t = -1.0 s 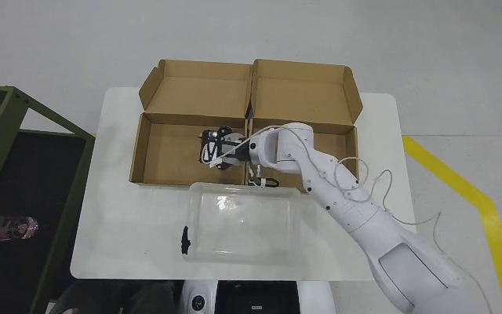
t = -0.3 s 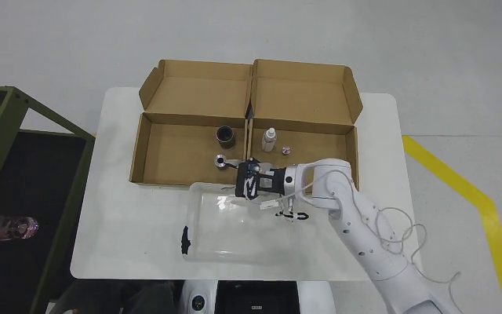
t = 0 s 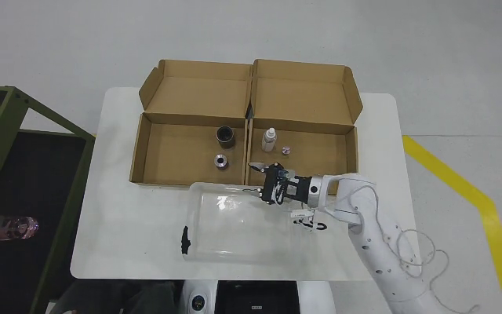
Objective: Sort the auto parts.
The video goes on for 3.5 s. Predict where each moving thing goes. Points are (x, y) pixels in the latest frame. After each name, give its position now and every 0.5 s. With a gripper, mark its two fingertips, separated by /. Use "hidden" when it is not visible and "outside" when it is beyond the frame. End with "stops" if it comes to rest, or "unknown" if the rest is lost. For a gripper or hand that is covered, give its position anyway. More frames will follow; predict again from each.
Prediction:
robot's right gripper: (243, 192)/(250, 165) (282, 180)/(295, 156) (319, 179)/(340, 154) (342, 193)/(376, 160) (351, 194)/(393, 156) stops

